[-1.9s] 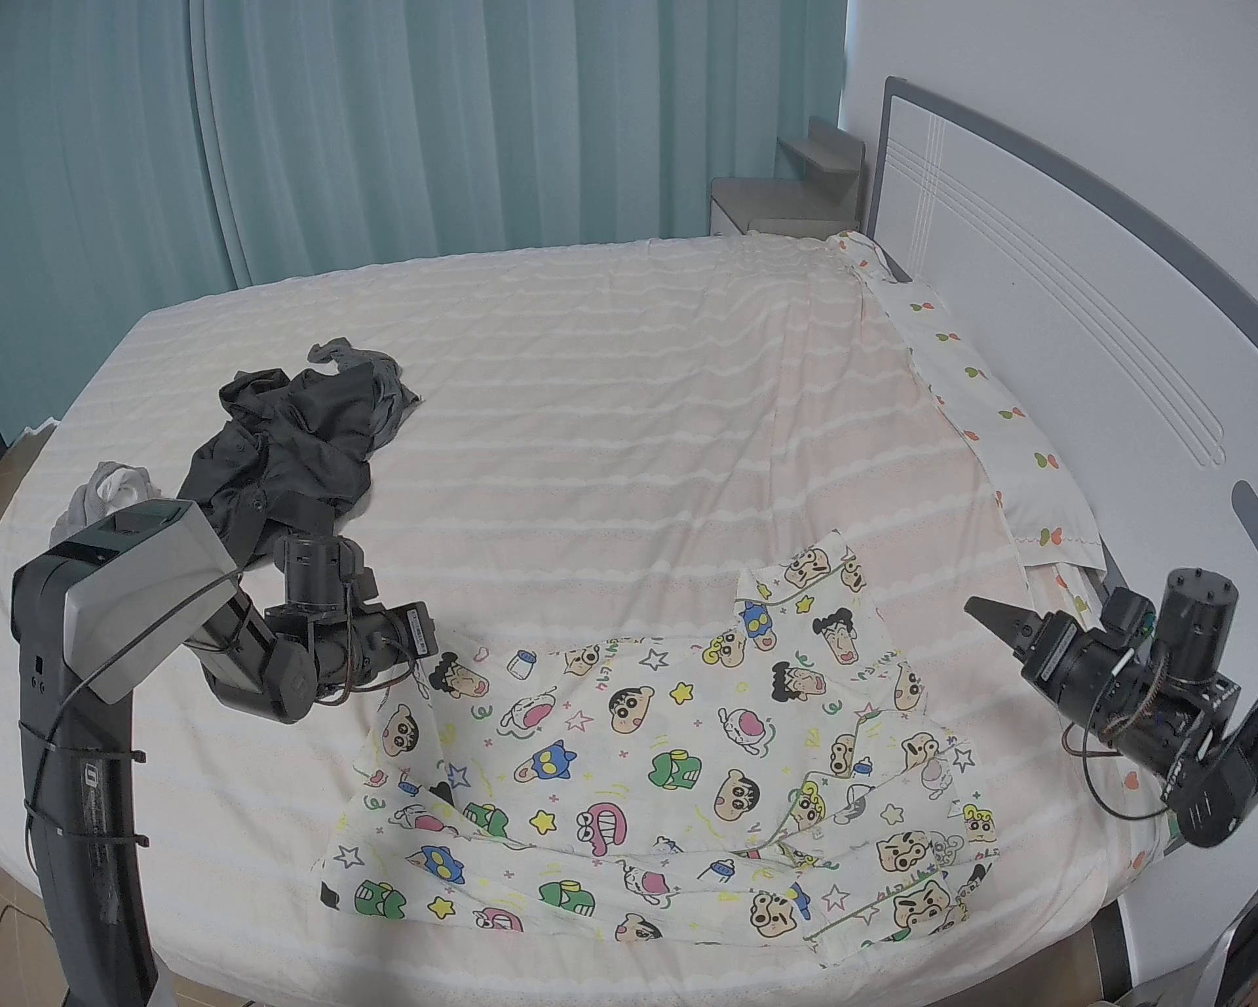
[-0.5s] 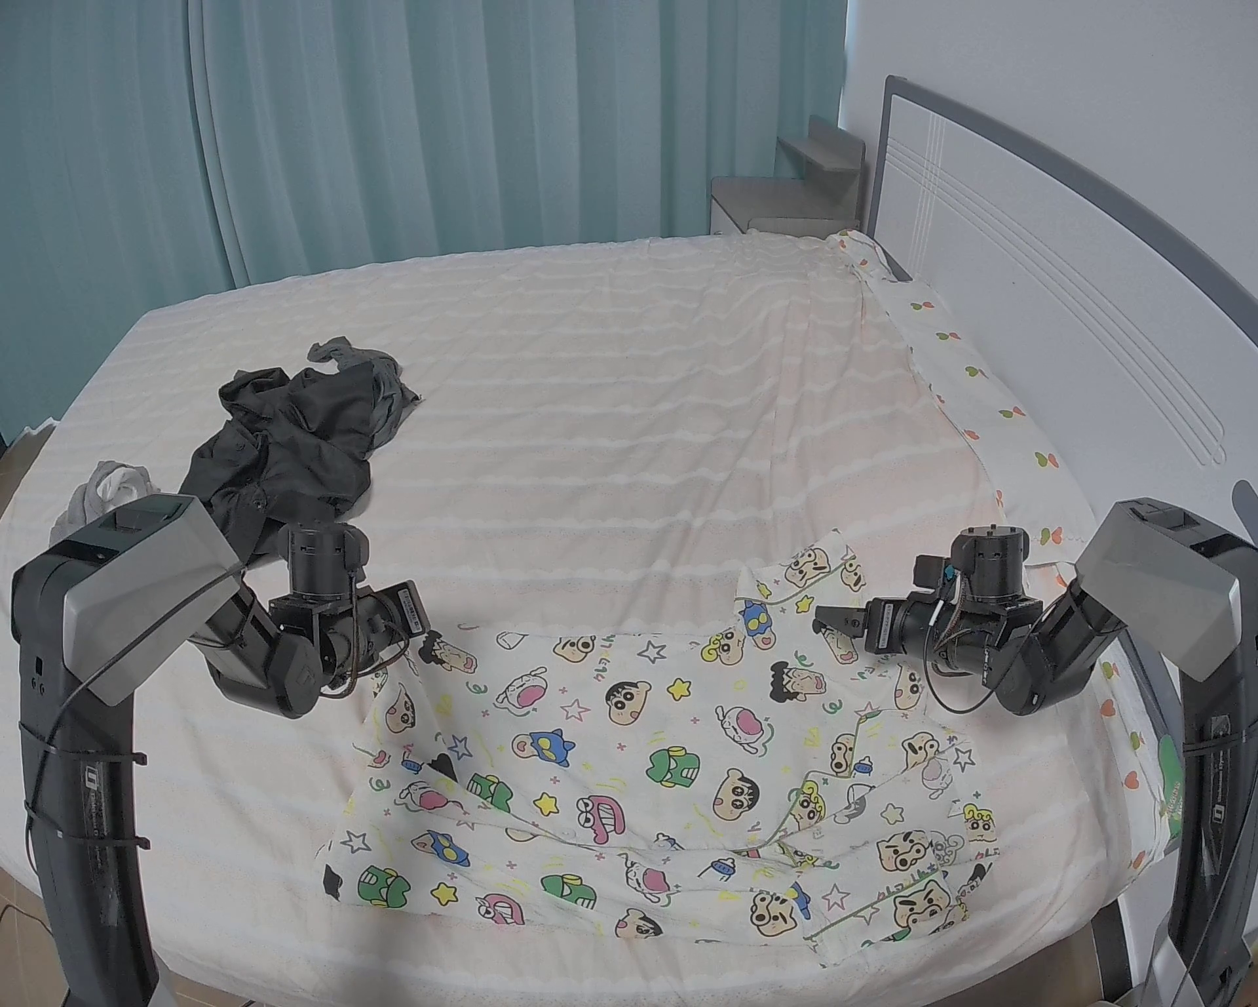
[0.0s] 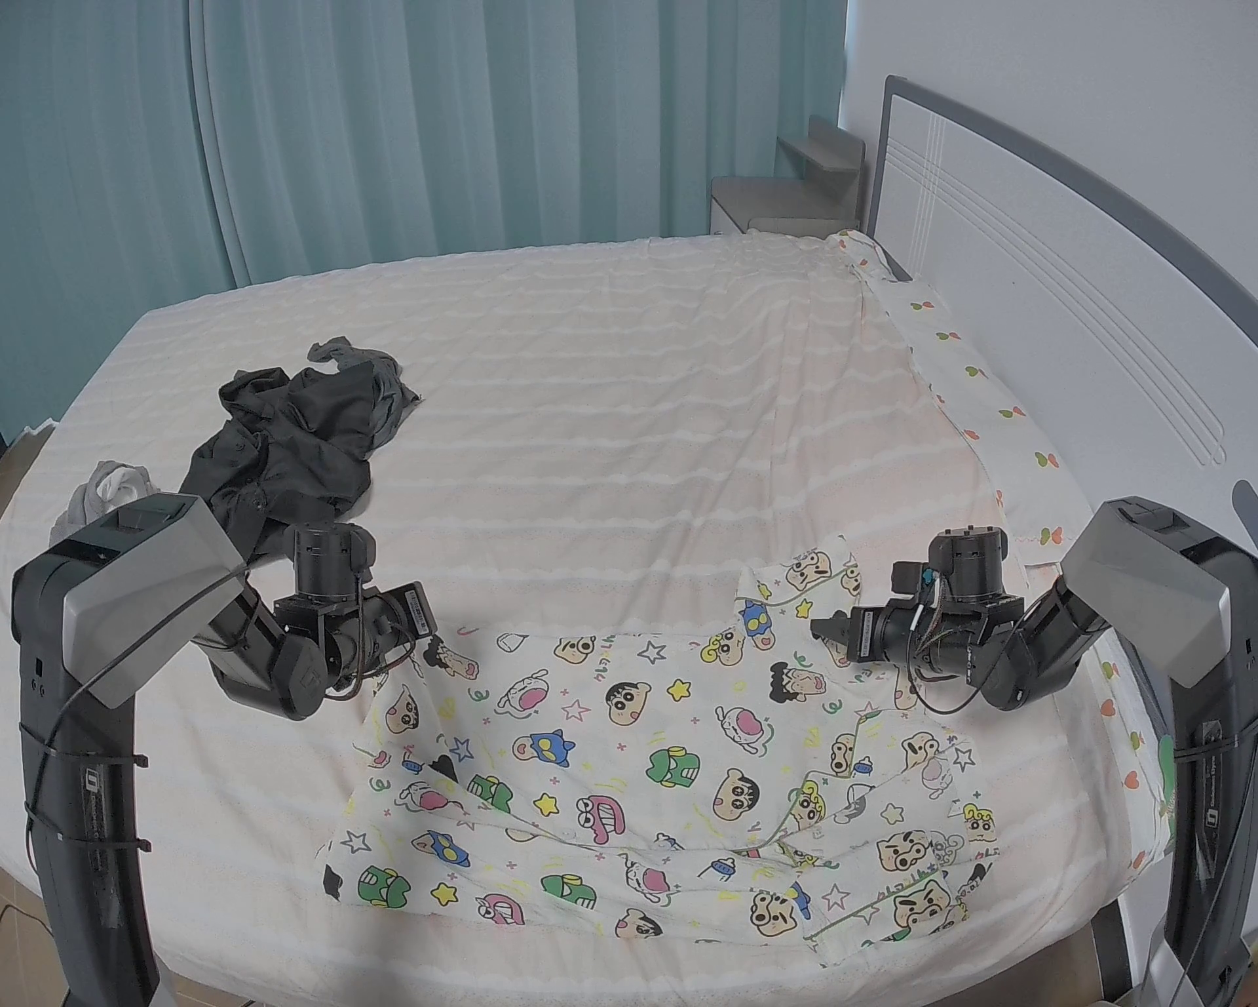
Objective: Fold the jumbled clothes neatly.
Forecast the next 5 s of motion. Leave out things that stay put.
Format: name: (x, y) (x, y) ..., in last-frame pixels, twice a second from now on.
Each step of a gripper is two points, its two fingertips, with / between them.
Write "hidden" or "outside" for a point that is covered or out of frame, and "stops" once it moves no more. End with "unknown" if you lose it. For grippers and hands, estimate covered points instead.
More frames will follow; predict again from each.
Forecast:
white cartoon-print pajama shirt: (674, 773) (674, 769) (673, 760) (672, 759) (671, 759) (667, 761) (663, 771) (661, 789) (662, 805) (662, 820) (663, 819)
robot's left gripper: (406, 602)/(409, 601) (396, 596)/(400, 595) (387, 574)/(390, 573) (389, 581)/(392, 580) (378, 567)/(380, 566) (377, 575)/(380, 574) (377, 589)/(381, 588) (373, 625)/(376, 624) (377, 699)/(380, 699) (375, 729)/(378, 729) (391, 747)/(394, 747)
robot's right gripper: (819, 615)/(841, 615) (851, 579)/(853, 579) (864, 563)/(867, 564) (874, 563)/(876, 563) (885, 557)/(887, 557) (892, 567)/(894, 568) (903, 603)/(905, 603) (910, 662)/(913, 661) (909, 759)/(911, 757) (910, 791)/(912, 790) (910, 810)/(913, 809)

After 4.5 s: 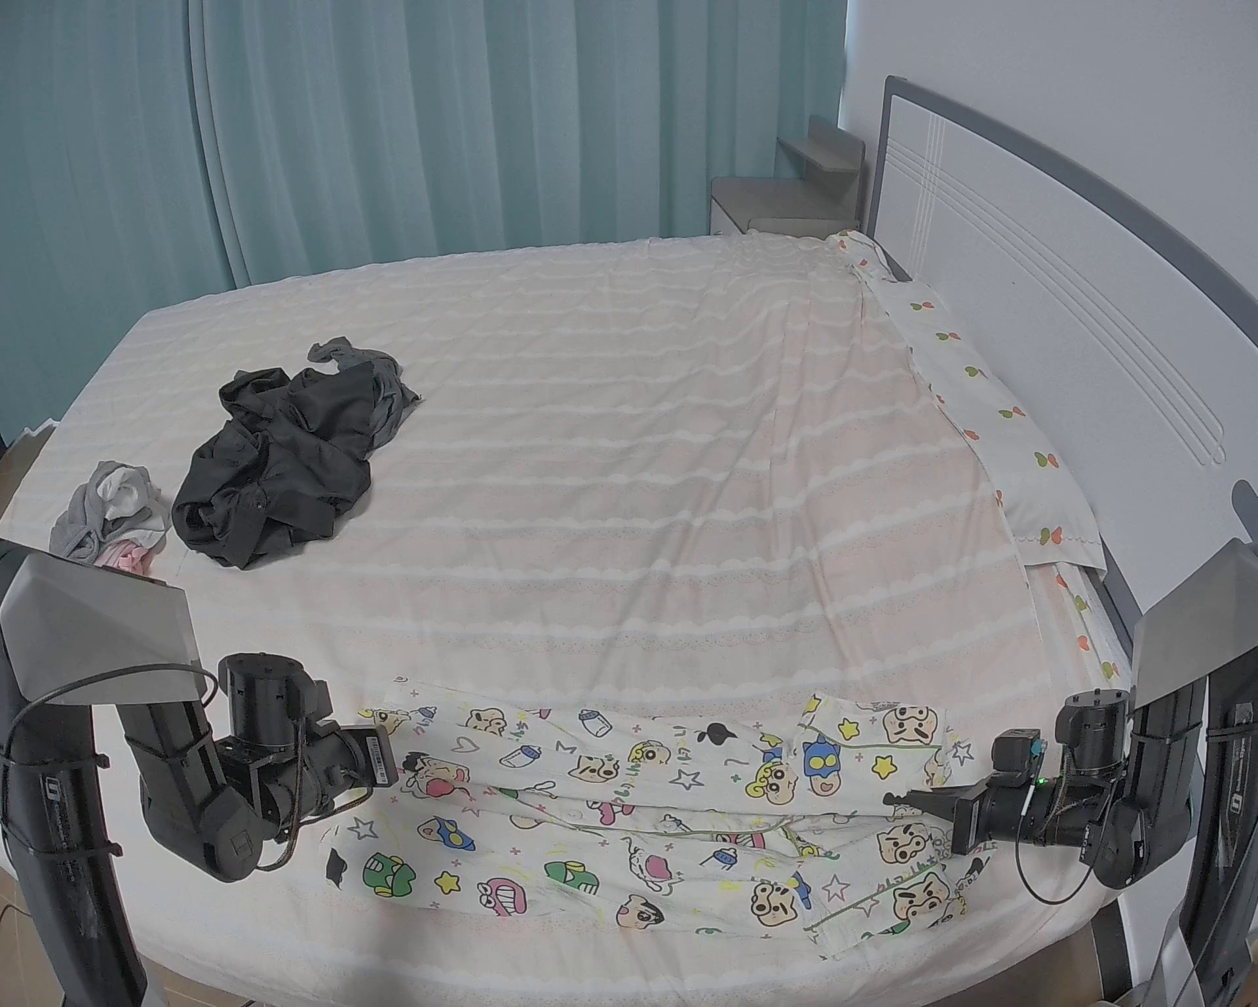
robot's left gripper: (375, 729)/(378, 729) (391, 747)/(394, 747) (350, 733)/(431, 731) (316, 722)/(391, 710) (363, 783)/(399, 739) (367, 831)/(408, 793) stops
robot's right gripper: (910, 791)/(912, 790) (910, 810)/(913, 809) (894, 825)/(946, 794) (950, 785)/(998, 762) (918, 706)/(971, 697) (886, 709)/(941, 701) (910, 723)/(915, 722) (920, 723)/(922, 722) (906, 712)/(942, 701) (900, 673)/(957, 665) (804, 686)/(866, 657)

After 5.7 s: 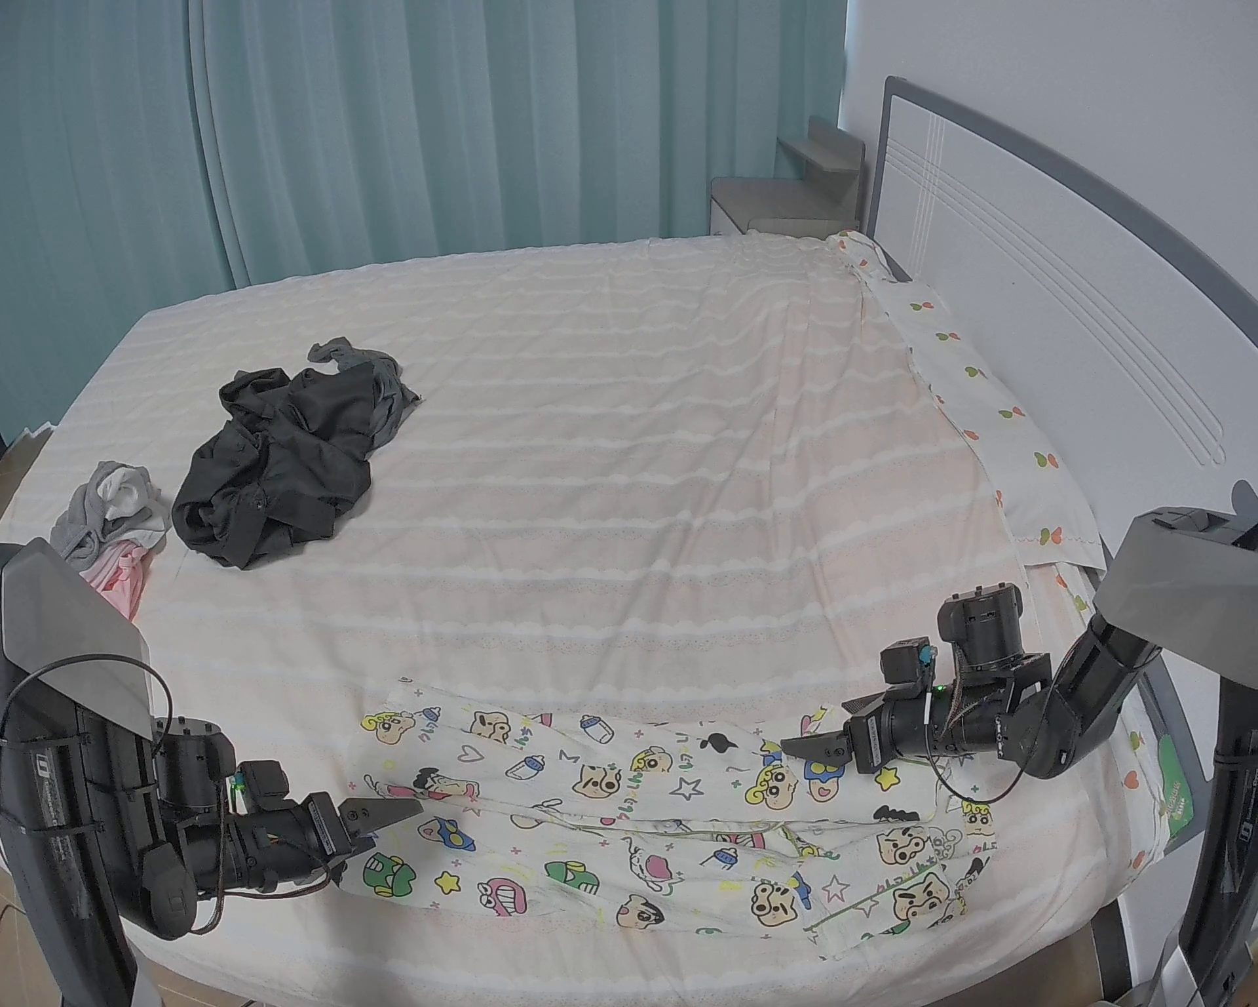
robot's left gripper: (370, 840)/(413, 806) (370, 840)/(413, 807) (370, 840)/(413, 807) (370, 840)/(414, 807) (370, 840)/(414, 807) (370, 840)/(414, 807) (370, 840)/(414, 807) (359, 820)/(407, 791) (354, 779)/(426, 764) (343, 707)/(429, 716) (358, 713)/(434, 695)
robot's right gripper: (782, 736)/(842, 700) (801, 723)/(807, 720) (792, 724)/(794, 722) (766, 720)/(784, 707) (752, 687)/(820, 655) (798, 722)/(860, 718) (826, 737)/(884, 742) (943, 639)/(975, 673) (1072, 576)/(1077, 628) (1112, 556)/(1107, 609) (1117, 554)/(1110, 605)

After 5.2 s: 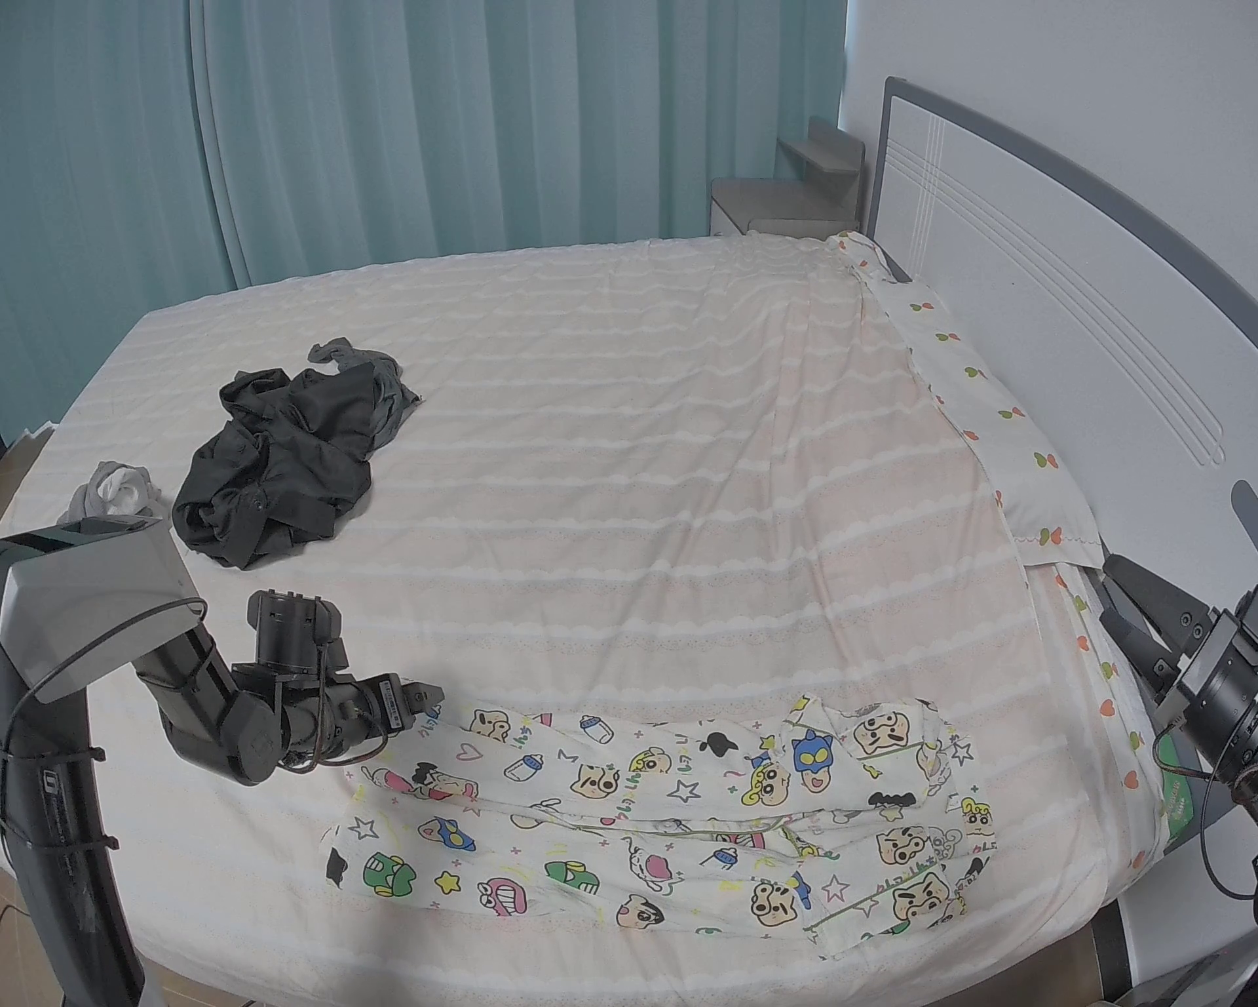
white cartoon-print pajama shirt: (664, 816) (664, 815) (660, 812) (659, 812) (658, 812) (658, 812) (658, 812) (658, 814) (647, 810) (616, 803) (603, 801)
robot's left gripper: (363, 711)/(436, 690) (404, 711)/(412, 709) (399, 676)/(403, 675) (365, 700)/(432, 680) (359, 731)/(425, 720) (377, 759)/(443, 756) (399, 782)/(450, 781) (418, 777)/(422, 777) (391, 749)/(395, 749) (355, 744)/(359, 743) (325, 727)/(329, 726)
robot's right gripper: (1118, 553)/(1110, 605) (1118, 553)/(1111, 604) (1118, 553)/(1111, 604) (1118, 554)/(1111, 604) (1116, 559)/(1109, 608) (1097, 587)/(1092, 632) (1074, 601)/(1076, 647) stops

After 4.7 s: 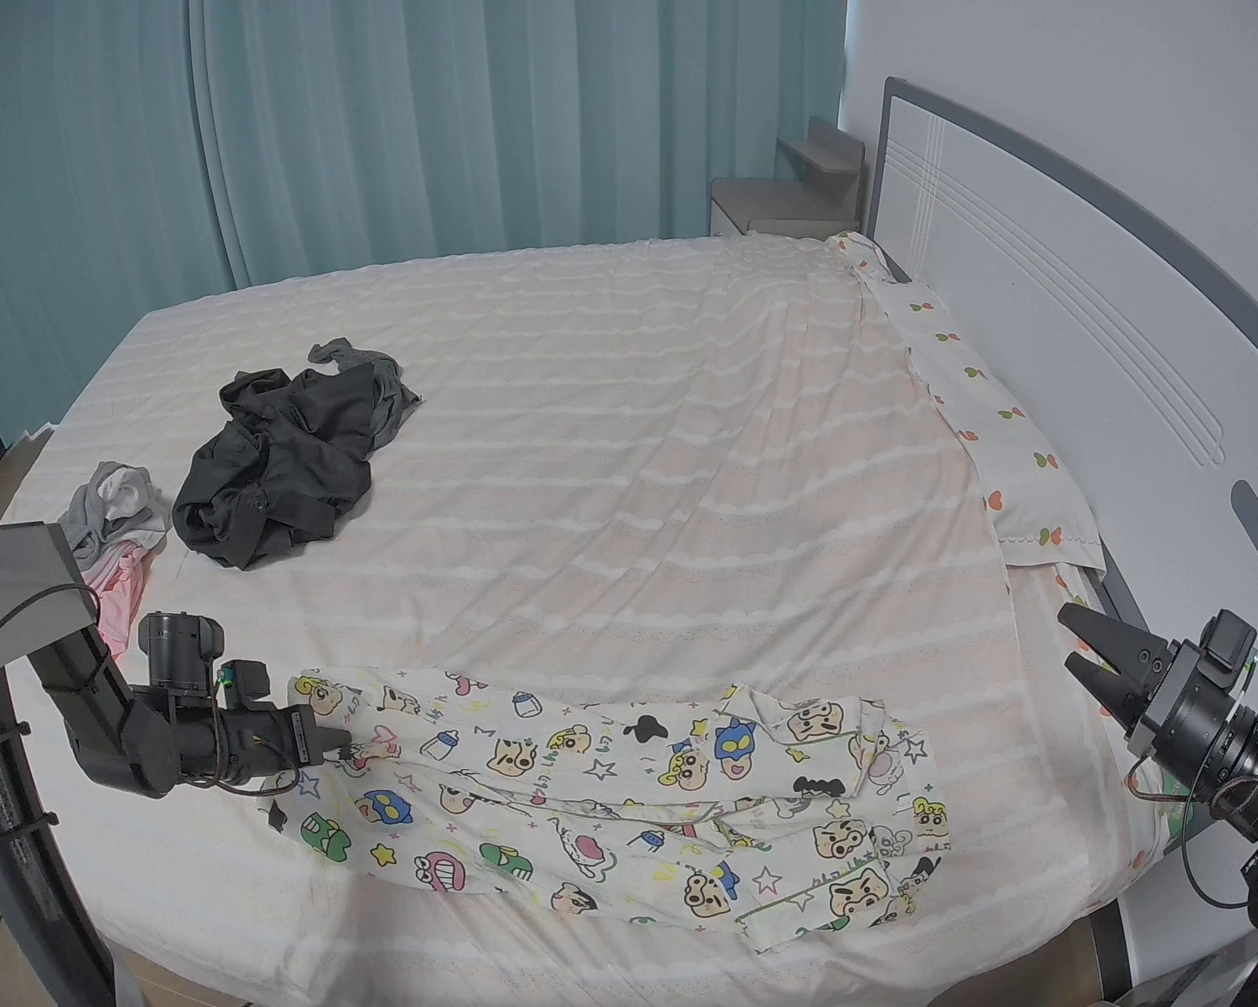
white cartoon-print pajama shirt: (603, 800) (603, 801) (602, 802) (601, 802) (600, 801) (595, 799) (572, 794) (547, 790) (544, 788) (580, 782) (616, 785)
robot's left gripper: (334, 731)/(337, 730) (312, 734)/(346, 724) (305, 755)/(363, 743) (316, 762)/(363, 757) (337, 761)/(340, 761) (307, 742)/(309, 741) (266, 729)/(268, 728) (229, 709)/(231, 708) (259, 687)/(262, 686) (413, 668)/(417, 668) (652, 670)/(657, 669)

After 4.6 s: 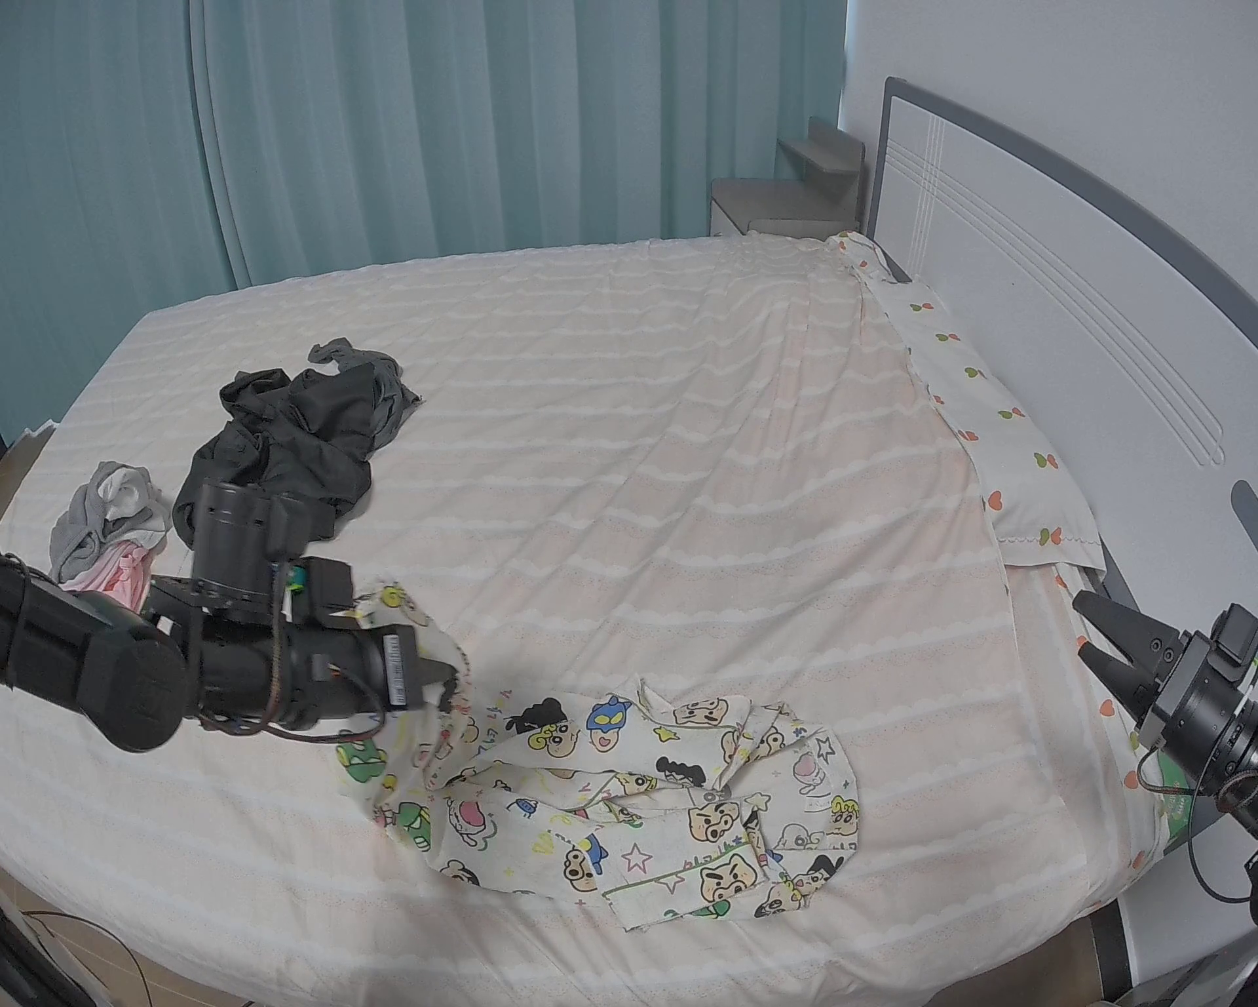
white cartoon-print pajama shirt: (588, 781) (624, 786) (659, 791) (688, 795) stops
robot's left gripper: (460, 672)/(464, 671) (690, 671)/(695, 671) (786, 672)/(792, 670) (744, 679)/(854, 651) (615, 691)/(723, 667) (418, 783)/(492, 746) (394, 805)/(438, 755) (396, 827)/(440, 776) stops
robot's right gripper: (1085, 589)/(1087, 639) (1086, 590)/(1088, 639) (1086, 589)/(1088, 639) (1085, 590)/(1087, 639) (1042, 638)/(1049, 682) (854, 751)/(923, 733) (743, 786)/(828, 719) (684, 790)/(760, 714) (702, 787)/(736, 752) (759, 804)/(763, 800) (819, 823)/(823, 819)

